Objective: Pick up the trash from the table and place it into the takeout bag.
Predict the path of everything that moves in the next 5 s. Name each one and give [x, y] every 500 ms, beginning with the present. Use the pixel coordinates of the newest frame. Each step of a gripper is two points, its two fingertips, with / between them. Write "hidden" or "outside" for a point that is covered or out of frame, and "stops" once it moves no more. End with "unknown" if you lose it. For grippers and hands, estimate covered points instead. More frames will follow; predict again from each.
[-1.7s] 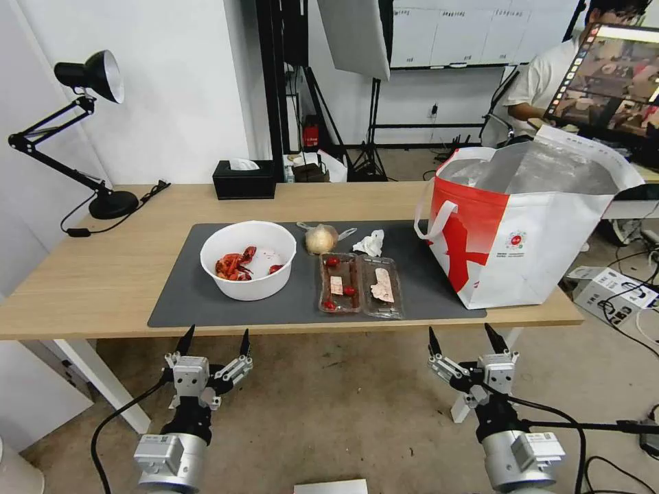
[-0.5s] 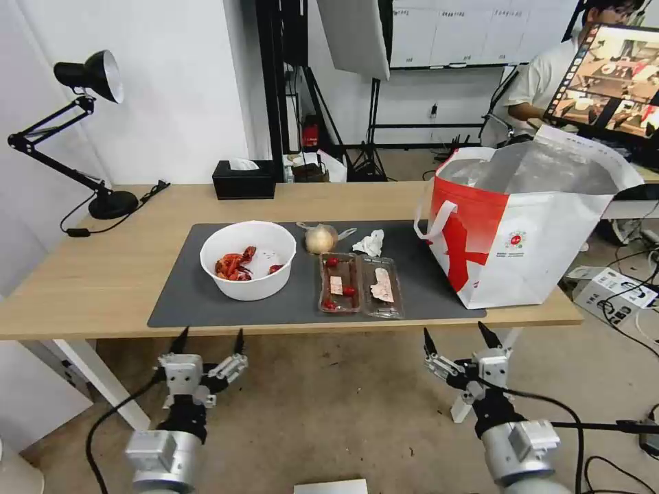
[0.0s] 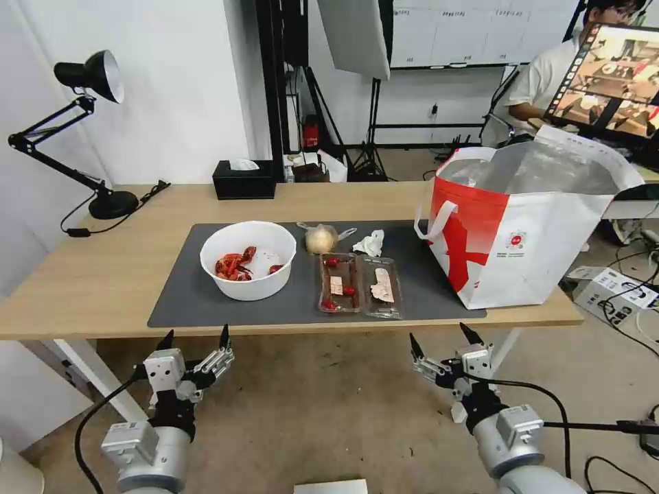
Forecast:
robot's right gripper: [463, 327]/[412, 336] [461, 328]/[410, 337] [421, 325]/[389, 307] [381, 324]/[370, 289] [373, 320]/[366, 282] [377, 322]/[371, 284] [374, 322]/[369, 284] [372, 319]/[367, 282] [370, 319]/[366, 281] [374, 313]/[370, 276] [381, 281]/[375, 245]

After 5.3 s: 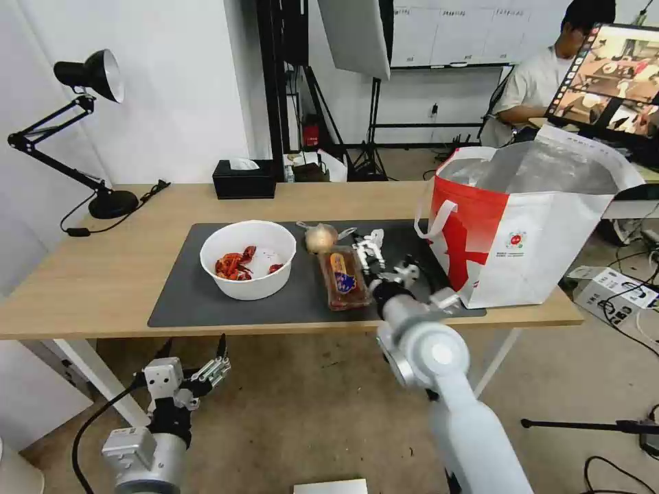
robot's left gripper: [170, 343]/[225, 336] [164, 344]/[220, 337] [164, 342]/[219, 334] [162, 341]/[218, 333] [163, 341]/[219, 333] [174, 335]/[227, 327] [241, 310]/[275, 295] [300, 299]/[317, 273] [310, 298]/[326, 272] [319, 295]/[336, 269] [319, 304]/[341, 279]
robot's right gripper: [361, 271]/[351, 236] [341, 267]/[323, 235] [369, 200]/[333, 213] [347, 223]/[324, 236] [335, 253]/[330, 256] [333, 256]/[333, 256] [336, 252]/[336, 253] [334, 251]/[334, 251] [334, 254]/[334, 254] [340, 255]/[340, 255] [341, 257]/[341, 257]

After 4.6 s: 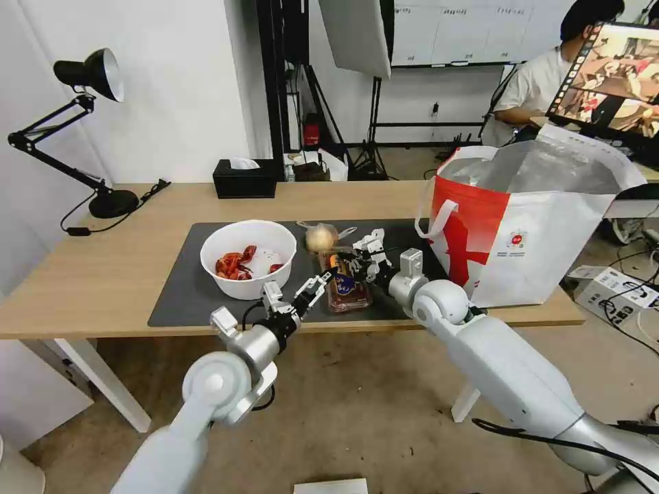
clear plastic food container: [344, 281] [344, 281] [344, 281] [343, 281] [345, 280] [347, 277] [338, 255] [337, 196] [361, 121] [453, 92] hidden
robot's left gripper: [320, 296]/[338, 270] [320, 303]/[342, 279] [326, 305]/[351, 282] [331, 301]/[356, 278] [336, 297]/[348, 285] [343, 293]/[343, 293] [333, 276]/[333, 276] [299, 193]/[299, 193] [353, 146]/[353, 146] [440, 117]/[441, 117] [487, 156]/[488, 156]
robot's right gripper: [340, 256]/[340, 256] [341, 257]/[340, 257] [341, 257]/[341, 257] [343, 258]/[343, 258] [342, 258]/[342, 258] [345, 259]/[345, 259] [379, 225]/[374, 226] [422, 254]/[394, 260] [441, 307]/[394, 317] [447, 335]/[398, 341] [446, 335]/[398, 341]

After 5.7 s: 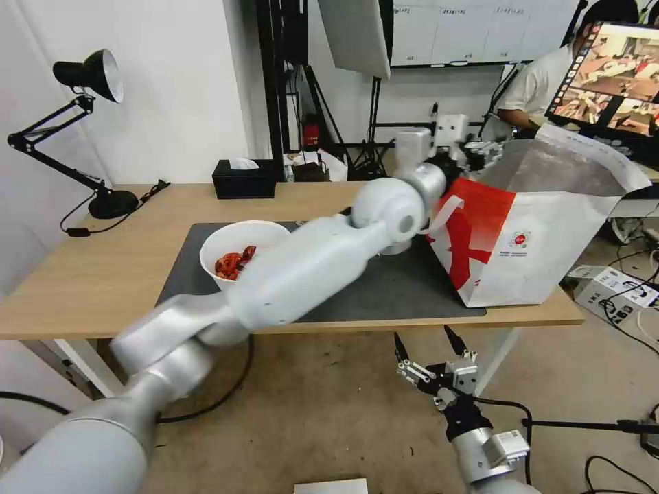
robot's left gripper: [471, 137]/[507, 137] [368, 177]/[416, 184] [256, 222]/[300, 235] [197, 278]/[245, 288] [180, 324]/[229, 329] [182, 333]/[231, 337] [184, 329]/[233, 334] [187, 324]/[235, 329] [193, 325]/[239, 331] [190, 326]/[237, 332] [186, 330]/[234, 336]
robot's right gripper: [445, 329]/[396, 336] [445, 315]/[396, 322] [443, 307]/[394, 314] [448, 307]/[399, 315] [441, 327]/[396, 337] [437, 334]/[392, 345] [432, 317]/[386, 329] [413, 270]/[367, 284] [386, 250]/[345, 254] [392, 230]/[354, 231] [391, 237]/[356, 237]

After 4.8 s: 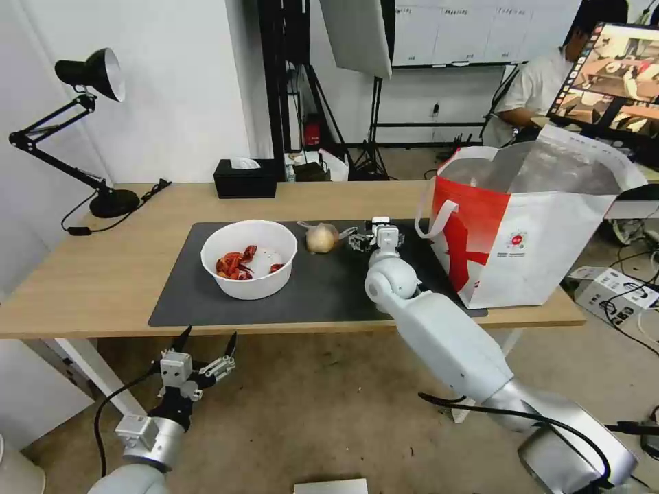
crumpled white tissue: [370, 243] [370, 243] hidden hidden [388, 195] [455, 138] [505, 139] [504, 140] hidden hidden hidden
robot's right gripper: [393, 231]/[356, 231] [388, 239]/[352, 239] [377, 243]/[358, 243] [368, 236]/[368, 236] [377, 195]/[377, 195] [467, 132]/[466, 132] [501, 147]/[487, 147] [512, 150]/[466, 152] [487, 144]/[432, 144] [435, 218]/[389, 232] [438, 275]/[396, 289]

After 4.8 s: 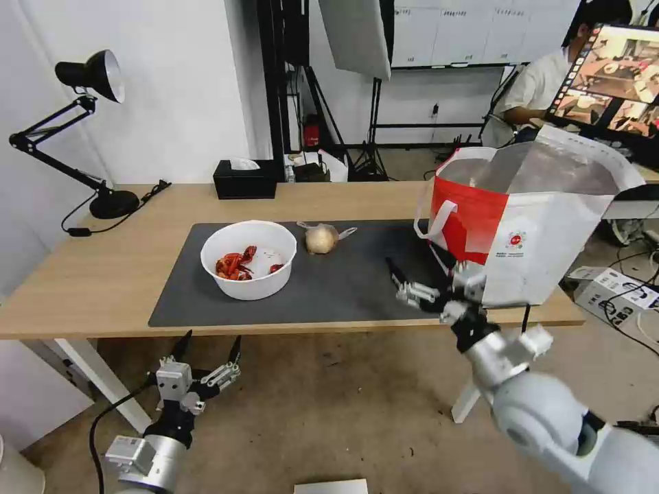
bun in clear plastic bag: [322, 238] [322, 238] [322, 238] [322, 238] [322, 238] [322, 238] [322, 238] [322, 238] [322, 237] [325, 231] [347, 210]
robot's left gripper: [189, 334]/[240, 339] [191, 342]/[241, 347] [192, 342]/[241, 347] [192, 342]/[241, 347] [188, 340]/[238, 345] [186, 339]/[236, 344] [181, 334]/[231, 339] [176, 332]/[226, 336] stops
robot's right gripper: [433, 251]/[389, 267] [440, 305]/[399, 318] [434, 310]/[393, 324] [420, 297]/[380, 312] [382, 220]/[342, 234] [347, 210]/[312, 220] [343, 227]/[311, 236] [336, 228]/[304, 238] [334, 231]/[304, 241] [327, 236]/[313, 240] [329, 231]/[327, 232]

